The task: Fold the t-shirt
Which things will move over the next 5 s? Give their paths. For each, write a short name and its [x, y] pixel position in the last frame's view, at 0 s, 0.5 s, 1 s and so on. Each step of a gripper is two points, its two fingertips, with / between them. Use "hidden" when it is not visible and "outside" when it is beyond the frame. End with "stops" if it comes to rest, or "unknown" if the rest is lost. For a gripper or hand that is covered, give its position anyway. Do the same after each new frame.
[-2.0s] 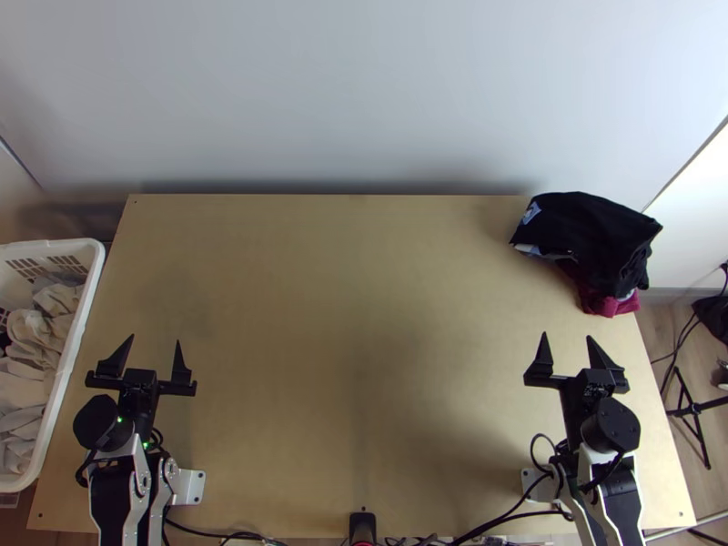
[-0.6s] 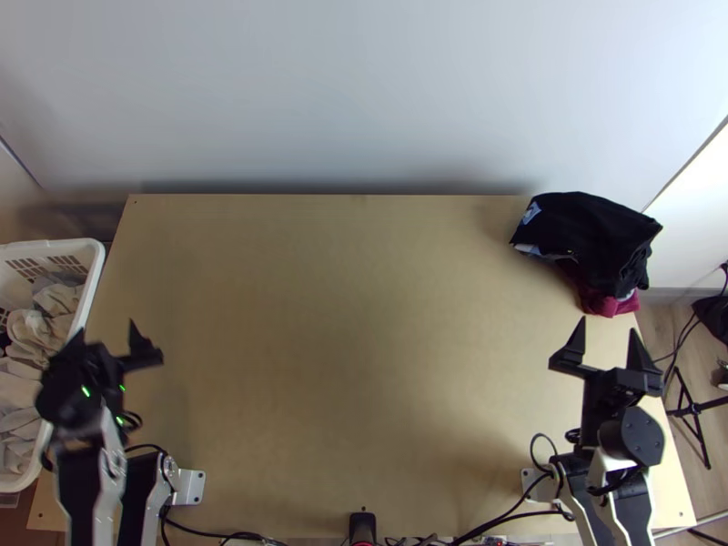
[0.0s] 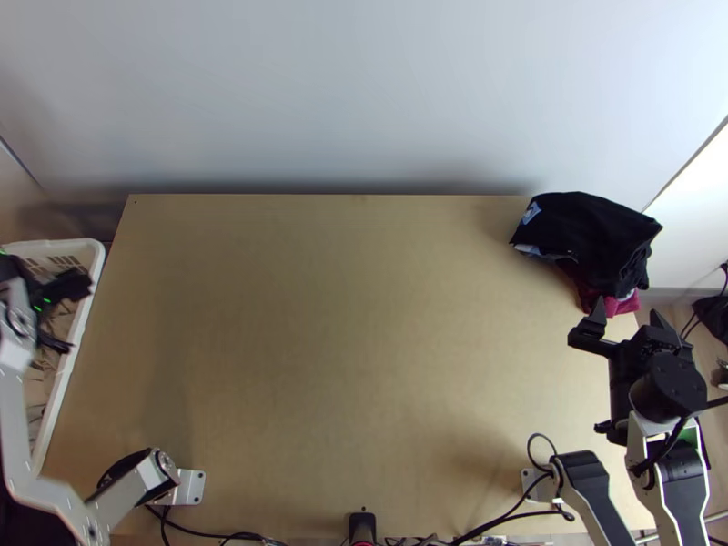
cream t-shirt: [41, 326] [41, 326] [41, 326] [41, 326] [37, 326] [39, 291] [48, 233] [166, 263] [285, 293] [334, 333] [342, 351]
robot's left gripper: [27, 307]/[74, 285] outside/[27, 310] [4, 330]/[39, 309] [24, 323]/[43, 310] [23, 311]/[23, 311] outside [17, 116]/[17, 116] [181, 123]/[181, 123] [398, 205]/[398, 205] [485, 355]/[498, 381] [419, 320]/[447, 368]
robot's right gripper: [596, 294]/[653, 308] [602, 304]/[661, 316] [613, 303]/[676, 313] [619, 304]/[683, 315] [623, 304]/[688, 316] [627, 312]/[694, 320] [634, 323]/[703, 331] [637, 330]/[707, 339] [645, 334]/[716, 345] [652, 337]/[724, 350] [639, 342]/[710, 350]

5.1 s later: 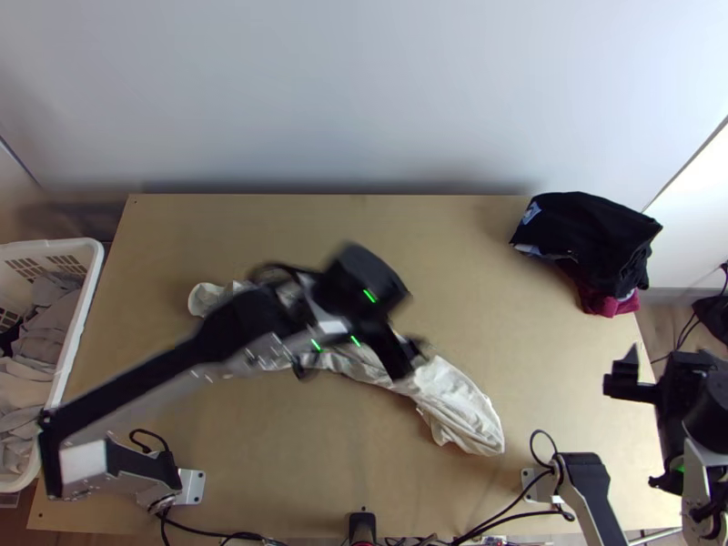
robot's left gripper: [395, 296]/[426, 339] [282, 253]/[320, 274] [228, 326]/[265, 341] [208, 353]/[245, 364] [206, 353]/[243, 364] [209, 347]/[246, 358] [210, 345]/[247, 356] [209, 346]/[245, 357] [207, 347]/[244, 359] [195, 369]/[230, 385] [209, 361]/[241, 376]
robot's right gripper: [627, 343]/[695, 347] [537, 356]/[586, 343] [475, 372]/[511, 349] [432, 376]/[462, 352] [424, 365]/[452, 346] [431, 365]/[450, 353] [436, 371]/[448, 363] [441, 373]/[442, 372] [441, 342]/[441, 342] [449, 332]/[449, 332] [456, 327]/[456, 327]

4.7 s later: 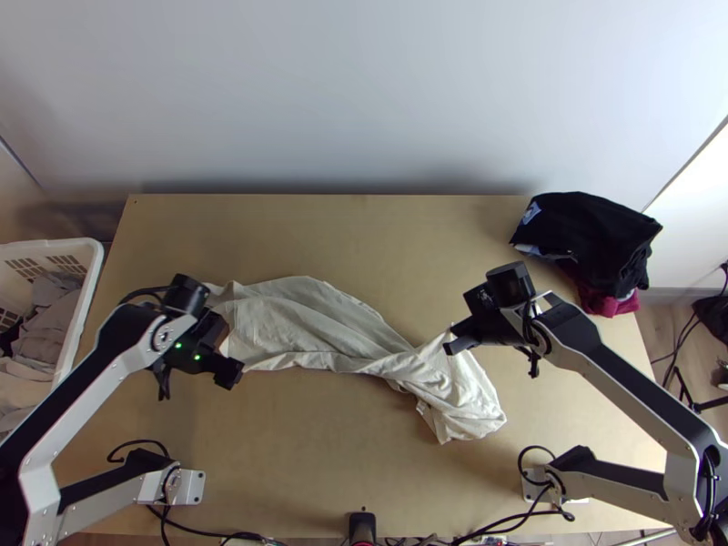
cream t-shirt: [348, 352] [349, 350] [352, 343] [359, 324] [353, 283] [332, 244] [329, 239] [335, 291] [341, 355] [375, 351] [388, 341]
robot's left gripper: [203, 364]/[237, 380] [211, 359]/[240, 371] [226, 353]/[226, 353] [210, 283]/[210, 283] [175, 201]/[175, 201] [94, 141]/[94, 141] outside outside [0, 231]/[0, 231] [150, 284]/[150, 284] [194, 250]/[194, 250]
robot's right gripper: [451, 330]/[451, 330] [458, 328]/[458, 328] [464, 324]/[464, 324] [483, 279]/[483, 279] [517, 221]/[517, 221] [587, 171]/[587, 171] outside outside outside [679, 281]/[679, 281] [582, 234]/[582, 234]

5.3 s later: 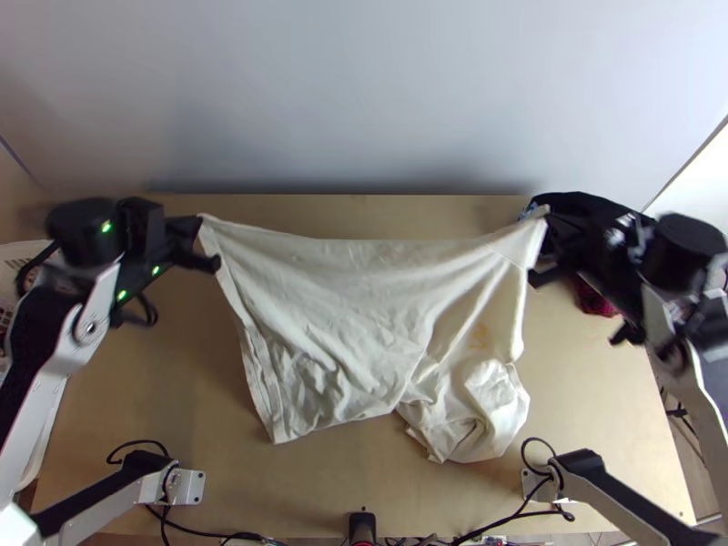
cream t-shirt: [378, 331] [373, 317] [371, 310] [369, 302] stops
robot's left gripper: [202, 217]/[202, 217] [219, 195]/[219, 195] [223, 182]/[223, 182] [229, 181]/[229, 181] [235, 187]/[235, 187] [222, 196]/[252, 201] [216, 245]/[250, 251] [211, 331]/[242, 344] [228, 373]/[249, 386] [237, 377]/[251, 386] [248, 374]/[248, 375]
robot's right gripper: [542, 211]/[542, 211] [497, 187]/[497, 187] [475, 173]/[475, 173] [467, 174]/[467, 174] [461, 182]/[461, 182] [446, 188]/[479, 175] [460, 207]/[499, 195] [464, 267]/[504, 251] [455, 314]/[492, 291] [458, 339]/[493, 313] [456, 383]/[484, 350]

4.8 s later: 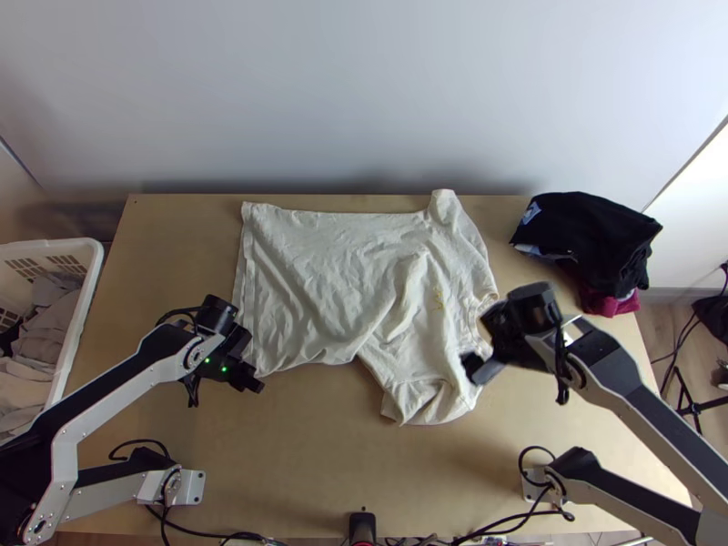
cream t-shirt: [367, 298] [367, 298] [367, 297] [366, 294] [365, 291] [365, 297] [364, 312] [366, 336] [367, 347] stops
robot's left gripper: [241, 375]/[251, 381] [249, 364]/[249, 364] [242, 347]/[242, 347] [229, 343]/[229, 343] [214, 341]/[214, 341] [204, 343]/[204, 343] [202, 363]/[202, 363] [198, 406]/[198, 406] [197, 399]/[214, 414] [191, 325]/[223, 338] [207, 261]/[240, 265]
robot's right gripper: [457, 357]/[490, 328] [460, 406]/[482, 372] [456, 422]/[473, 388] [459, 393]/[461, 389] [479, 360]/[479, 360] [497, 369]/[497, 369] [500, 388]/[500, 388] [512, 431]/[512, 431] [515, 451]/[519, 432] [507, 388]/[530, 352] [504, 358]/[531, 326]

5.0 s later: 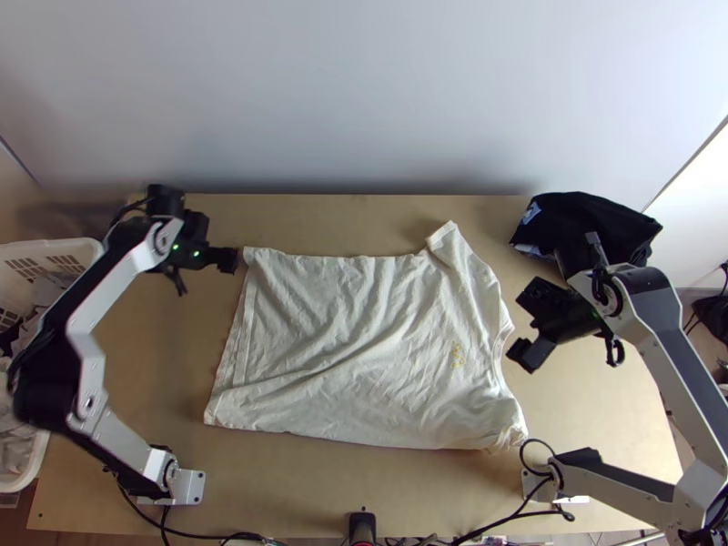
cream t-shirt: [367, 348] [367, 348] [367, 348] [367, 348] [367, 348] [367, 348] [367, 348] [367, 343] [365, 330] [361, 322] [358, 314]
robot's left gripper: [207, 261]/[240, 265] [238, 248]/[261, 251] [242, 251]/[261, 254] [250, 254]/[254, 255] [252, 252]/[252, 252] [253, 251]/[253, 251] [254, 252]/[254, 252] [251, 243]/[251, 243] [235, 215]/[235, 215] [216, 201]/[216, 201] [223, 206]/[223, 206]
robot's right gripper: [504, 358]/[531, 326] [485, 319]/[516, 293] [477, 292]/[510, 269] [474, 282]/[507, 260] [461, 250]/[493, 235] [443, 230]/[471, 217] [447, 232]/[464, 225] [454, 218]/[454, 218] [460, 184]/[460, 184] [469, 166]/[469, 166] [472, 175]/[473, 175]

